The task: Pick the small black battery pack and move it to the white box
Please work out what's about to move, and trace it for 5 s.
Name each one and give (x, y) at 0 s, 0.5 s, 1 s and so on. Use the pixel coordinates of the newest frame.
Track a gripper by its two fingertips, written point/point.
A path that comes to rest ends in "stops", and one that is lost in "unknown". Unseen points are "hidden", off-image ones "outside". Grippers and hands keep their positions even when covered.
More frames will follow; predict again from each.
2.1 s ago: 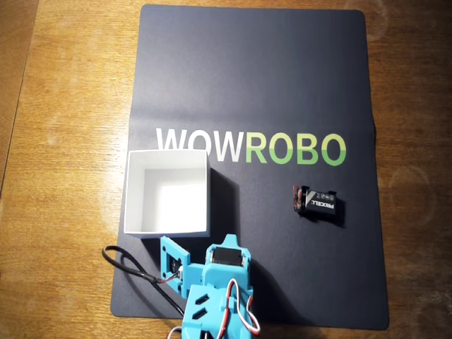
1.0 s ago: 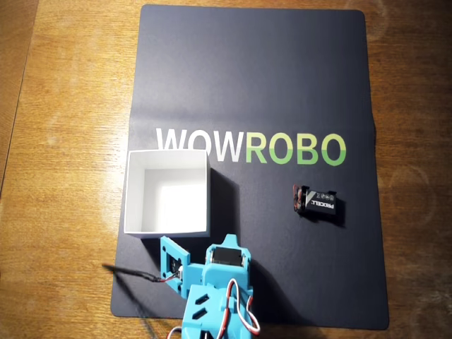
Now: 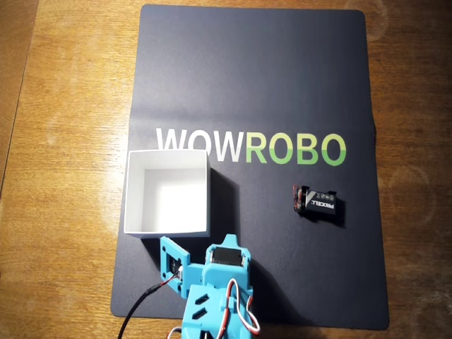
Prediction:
blue robot gripper: (231, 235)/(230, 240) (231, 235)/(230, 240) (231, 235)/(230, 240) (231, 235)/(230, 240) (232, 231)/(231, 236) (248, 214)/(247, 220) (279, 190)/(277, 195) (313, 164)/(311, 170) (327, 176)/(324, 183) (328, 183)/(323, 196) (326, 185)/(320, 207)

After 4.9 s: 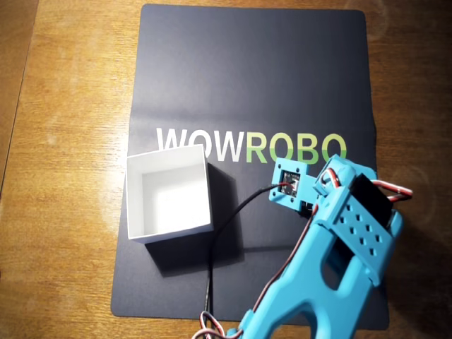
blue robot gripper: (327, 185)/(321, 205) (321, 184)/(316, 215) (314, 181)/(311, 214) (314, 180)/(311, 213) (311, 182)/(309, 214) (310, 183)/(308, 215) (311, 187)/(308, 215) (311, 190)/(309, 215) (311, 190)/(309, 215) (316, 188)/(313, 215) (312, 179)/(310, 210)

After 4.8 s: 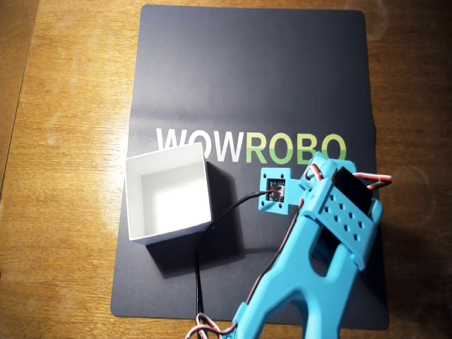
small black battery pack: hidden hidden hidden (315, 206) hidden hidden hidden hidden hidden (186, 131) (176, 167)
blue robot gripper: (313, 178)/(310, 208) (310, 180)/(309, 213) (308, 185)/(309, 218) (307, 189)/(309, 223) (308, 192)/(309, 222) (309, 195)/(308, 221) (310, 194)/(308, 219) (312, 187)/(310, 213) (308, 139)/(306, 166) (197, 124)/(212, 147) (162, 163)/(180, 181)

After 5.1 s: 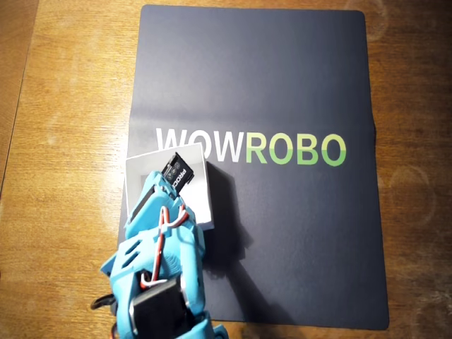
small black battery pack: (174, 176) (173, 168) (174, 181) (171, 189) (163, 182) (155, 176) stops
blue robot gripper: (160, 173)/(177, 190) (158, 164)/(177, 181) (163, 172)/(175, 194) (168, 175)/(176, 201) (173, 161)/(180, 191) (178, 148)/(184, 181) (191, 168)/(195, 194) (207, 195)/(208, 213) (222, 223)/(221, 231) (225, 230)/(224, 236) (225, 231)/(224, 237)

